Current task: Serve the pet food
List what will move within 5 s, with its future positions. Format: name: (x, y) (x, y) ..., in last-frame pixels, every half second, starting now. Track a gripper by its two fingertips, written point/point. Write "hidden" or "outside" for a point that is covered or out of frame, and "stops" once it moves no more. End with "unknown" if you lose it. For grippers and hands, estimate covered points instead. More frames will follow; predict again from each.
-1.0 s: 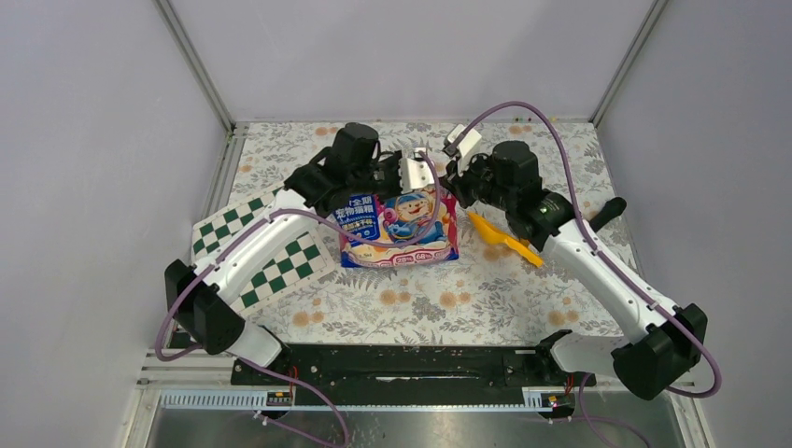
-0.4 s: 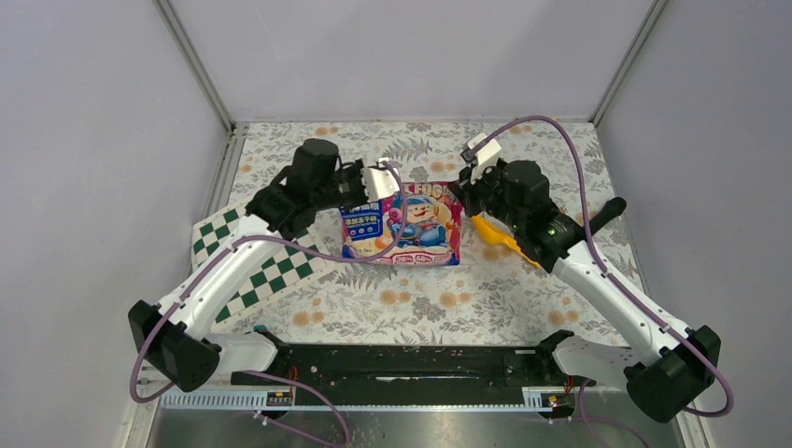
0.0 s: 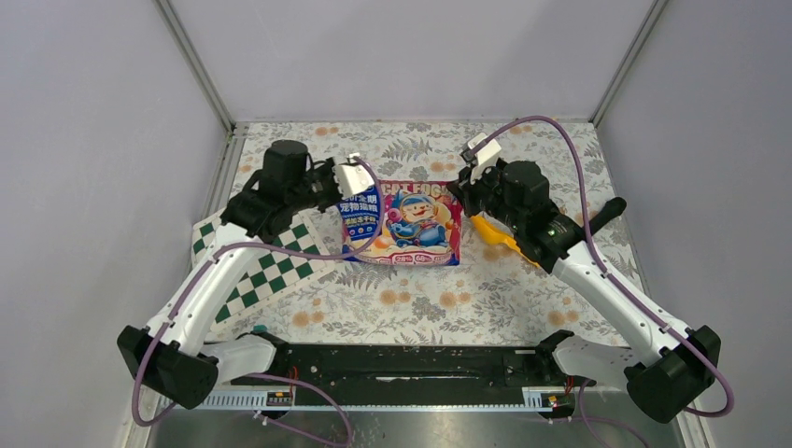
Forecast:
robot's left gripper: (345, 180)/(346, 181) (320, 186)/(322, 189) (351, 163)/(364, 190) (423, 177)/(426, 194) (434, 189)/(434, 190) (418, 186)/(418, 187) (363, 182)/(364, 183) (331, 181)/(331, 182) (263, 160)/(282, 180) (284, 162)/(309, 180) (286, 144)/(314, 162)
robot's right gripper: (454, 182)/(454, 182) (445, 194)/(445, 194) (450, 194)/(450, 194) (448, 193)/(448, 193) (453, 188)/(453, 188) (454, 187)/(454, 187) (454, 187)/(454, 187) (452, 189)/(452, 189) (458, 190)/(471, 178) (425, 189)/(439, 163) (405, 196)/(408, 189)

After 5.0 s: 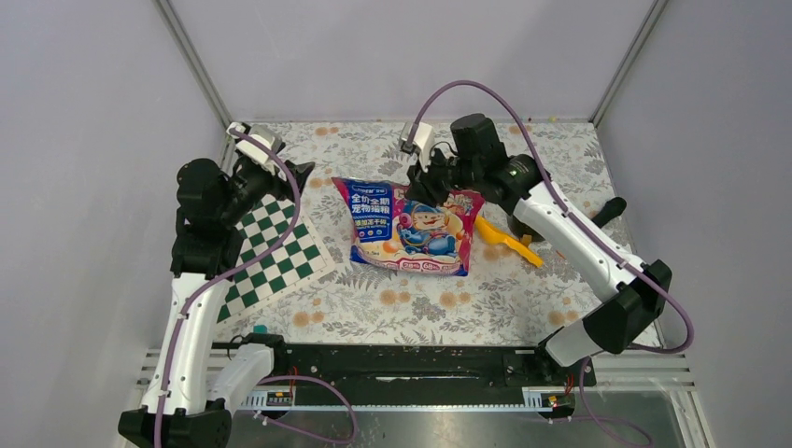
colorful cat food bag: (410, 226) (410, 226) (410, 226) (408, 224) (396, 210) (396, 207) (396, 207) (393, 205) (390, 203) stops
robot's left gripper: (286, 144)/(314, 162) (287, 148)/(315, 166) (286, 153)/(315, 171) (287, 153)/(315, 171) (289, 153)/(317, 170) (293, 152)/(320, 166) (328, 187)/(336, 189) (375, 229)/(377, 229) (367, 210)/(371, 208) (303, 196)/(335, 184) (268, 209)/(304, 194)
robot's right gripper: (405, 197)/(408, 189) (404, 187)/(404, 187) (391, 198)/(394, 190) (393, 186)/(393, 186) (390, 159)/(390, 159) (371, 106)/(395, 103) (442, 147)/(458, 148) (423, 218)/(432, 219) (412, 208)/(420, 210) (481, 170)/(507, 175) (539, 163)/(581, 178)

